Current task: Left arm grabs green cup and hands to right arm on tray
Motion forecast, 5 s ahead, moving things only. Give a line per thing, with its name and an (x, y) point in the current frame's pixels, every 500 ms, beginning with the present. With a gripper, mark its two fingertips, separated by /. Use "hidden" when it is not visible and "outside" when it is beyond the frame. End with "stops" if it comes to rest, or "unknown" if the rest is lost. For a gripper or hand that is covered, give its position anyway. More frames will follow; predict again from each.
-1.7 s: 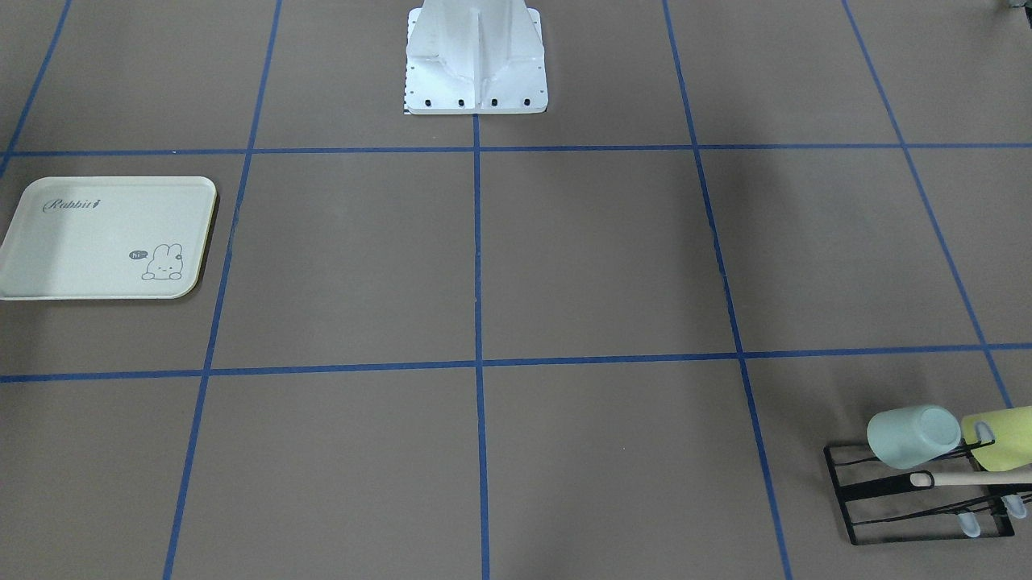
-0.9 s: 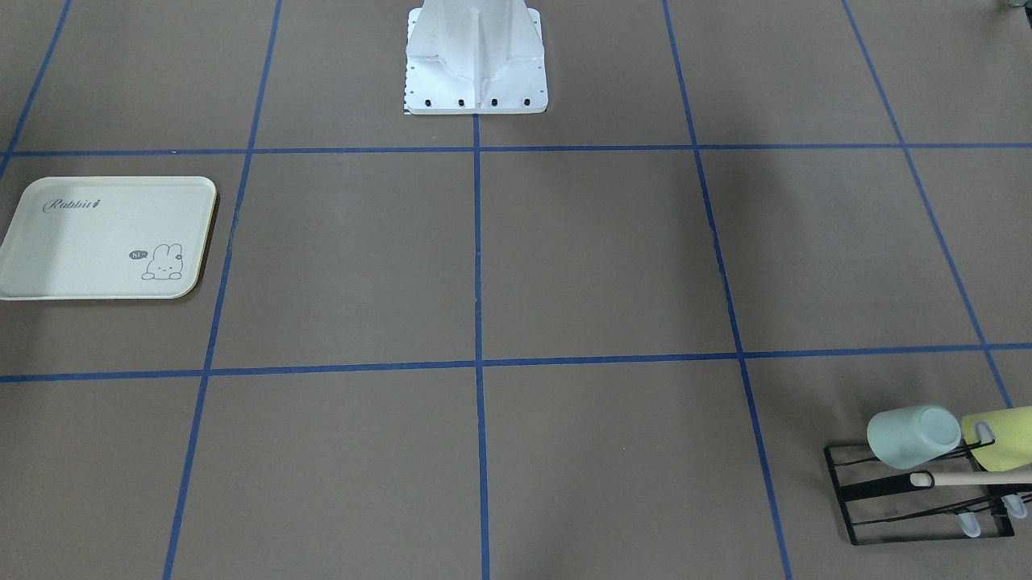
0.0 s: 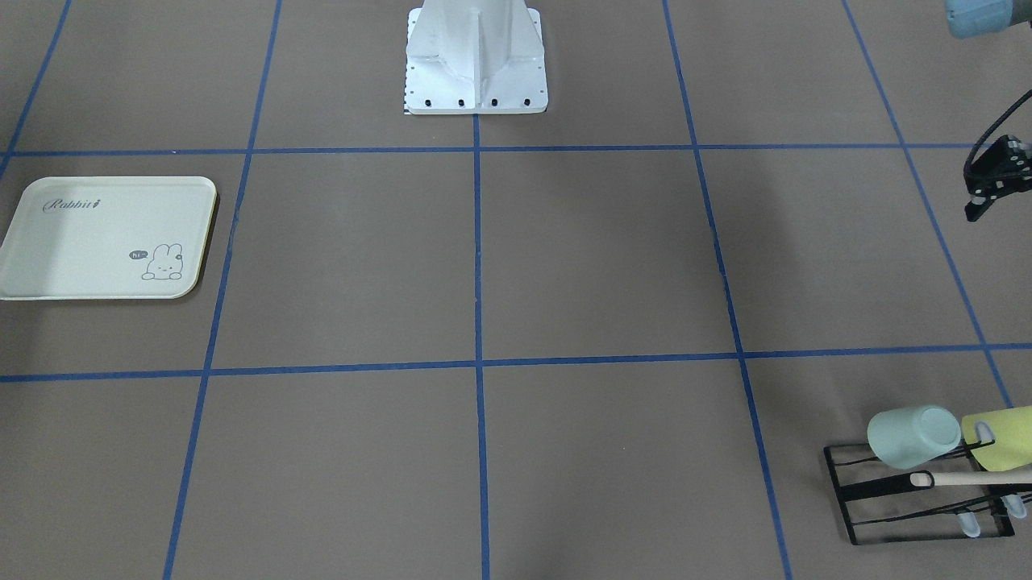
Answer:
robot's left gripper: outside/(972, 216) (1007, 255)/(931, 255) (992, 299)/(922, 307) (993, 333)/(923, 346) (989, 372)/(924, 385) (967, 386)/(903, 399) (959, 403)/(896, 417) (954, 415)/(891, 430) (951, 424)/(889, 439) (951, 426)/(889, 441) (951, 433)/(888, 449)

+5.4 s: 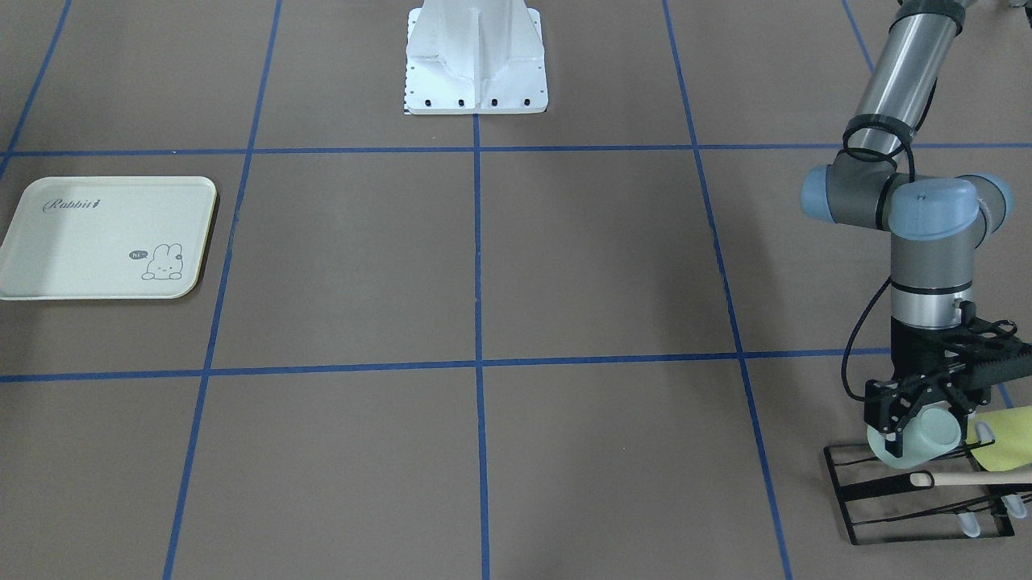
pale green cup: (913, 437) (920, 438) (928, 439) (936, 440) (944, 439) (955, 438) (976, 433) (998, 429) (992, 437) (970, 444) (872, 427)
robot's left gripper: (954, 435)/(893, 451) (954, 440)/(901, 453) (967, 448)/(919, 458) (975, 450)/(927, 461) (985, 450)/(935, 461) (999, 448)/(948, 457) outside/(981, 455) outside/(1012, 445) outside/(1016, 452) outside/(997, 466) (891, 433)/(864, 450)
robot's right gripper: outside outside outside outside outside outside outside outside outside outside (158, 335)/(106, 346)

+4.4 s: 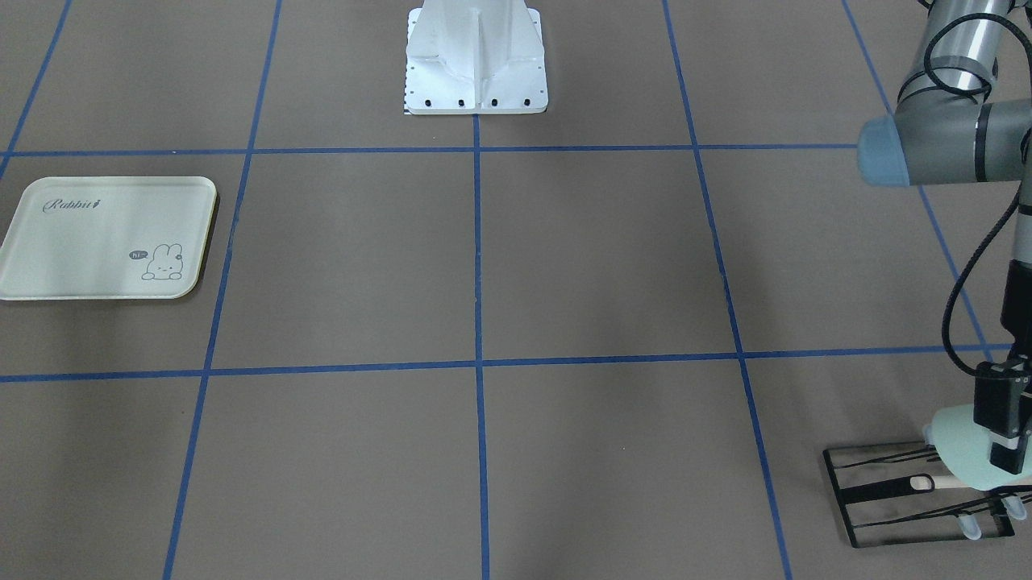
pale green cup: (984, 446) (886, 429) (792, 390) (709, 295) (626, 200) (571, 131) (552, 99) (533, 67) (529, 62) (525, 60) (518, 57)
robot's left gripper: outside/(1005, 465) (920, 438)/(891, 456) (756, 373)/(737, 384) (660, 293)/(654, 303) (607, 211)/(600, 222) (586, 141)/(585, 154) (572, 107)/(576, 125) (542, 88)/(544, 107) (537, 85)/(538, 105) (534, 84)/(535, 104) (525, 81)/(523, 100)
robot's right gripper: outside (135, 340)/(80, 351) (286, 279)/(244, 297) (378, 181)/(339, 219) (435, 83)/(400, 142) (450, 49)/(421, 119) (465, 34)/(442, 106) (471, 28)/(451, 100) (472, 33)/(453, 100) (476, 36)/(457, 100) (478, 40)/(460, 99)

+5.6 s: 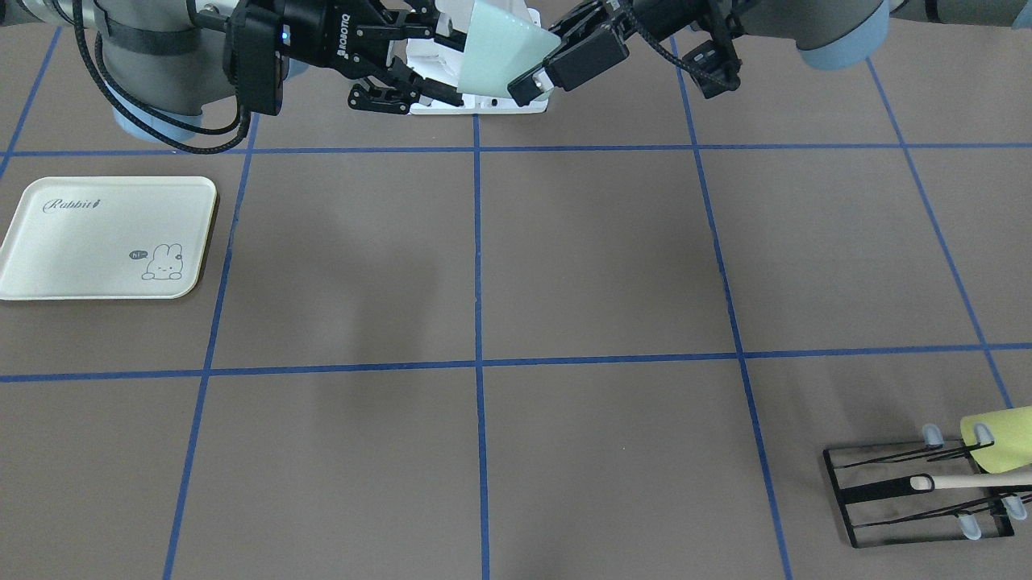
pale green cup: (508, 52) (499, 46) (497, 45) (496, 45) (495, 45) (495, 48) (484, 67) (441, 126) (367, 224) (286, 313) (165, 353)
robot's left gripper: (518, 76)/(516, 95) (511, 68)/(508, 87) (508, 65)/(504, 84) (507, 66)/(503, 84) (508, 69)/(503, 89) (518, 62)/(512, 86) (523, 70)/(518, 92) (530, 80)/(526, 102) (540, 96)/(528, 104) (570, 137)/(543, 124) (641, 193)/(604, 168)
robot's right gripper: (477, 49)/(462, 99) (477, 58)/(466, 94) (474, 62)/(463, 97) (473, 69)/(465, 93) (471, 79)/(468, 86) (469, 82)/(468, 86) (463, 92)/(462, 96) (422, 146)/(421, 149) (328, 255)/(326, 258) (224, 351)/(222, 352) (132, 368)/(129, 369)

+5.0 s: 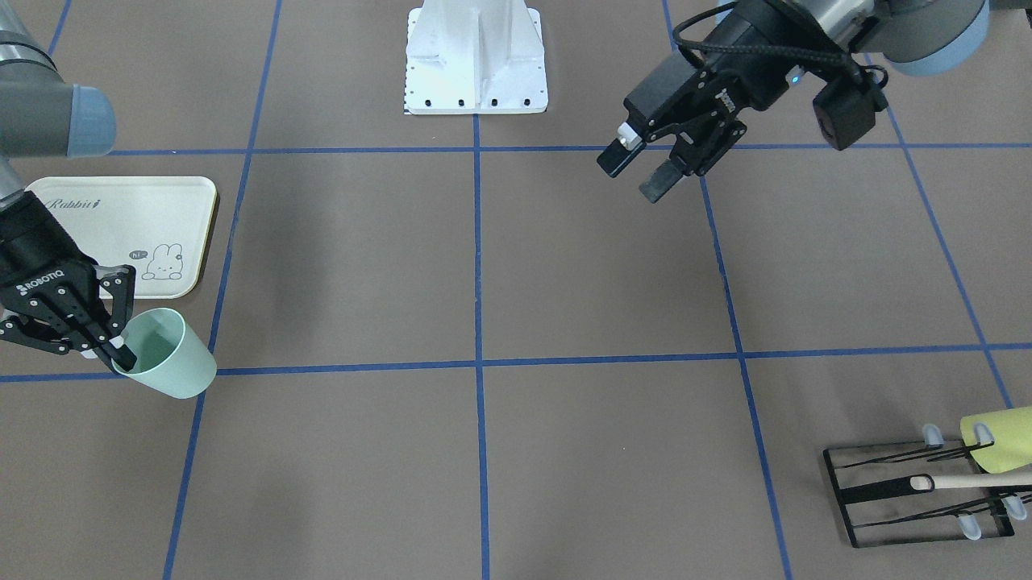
pale green cup: (165, 353) (108, 329) (67, 269) (65, 231) (77, 222) (90, 227) stops
robot's left gripper: (641, 193)/(604, 168) (769, 243)/(709, 224) (845, 262)/(773, 249) (859, 263)/(789, 253) (863, 267)/(794, 258) (875, 270)/(806, 263) (883, 272)/(815, 268) (891, 271)/(824, 268) (937, 265)/(869, 264) outside/(967, 251) outside
robot's right gripper: (132, 368)/(129, 369) (64, 337)/(60, 339) (30, 273)/(27, 274) (23, 242)/(21, 244) (63, 231)/(60, 232) (68, 242)/(66, 244) (73, 241)/(62, 247) (83, 214)/(30, 246) (19, 206)/outside outside outside

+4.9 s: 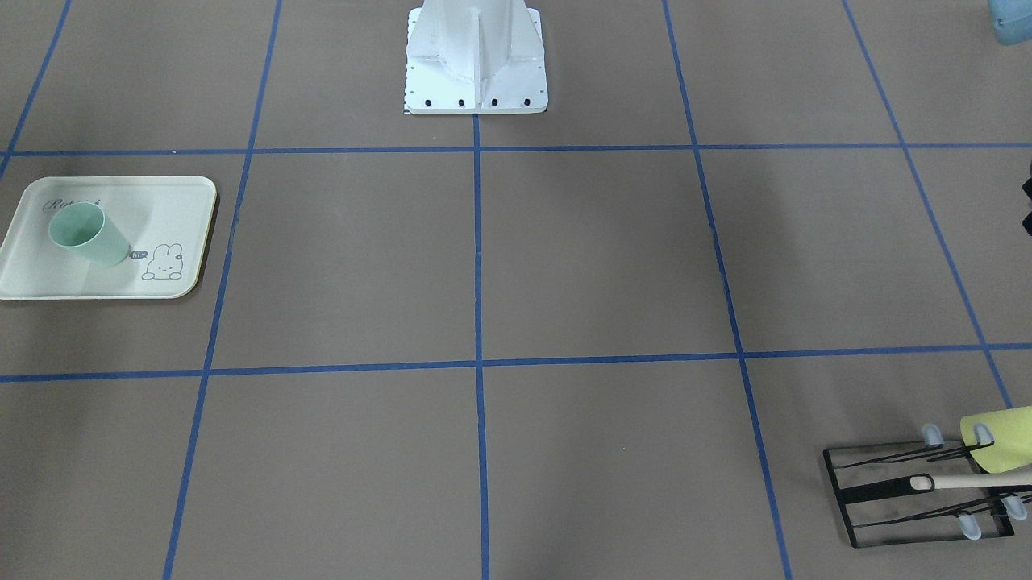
robot's left gripper: outside/(1026, 231) outside outside outside outside outside stops

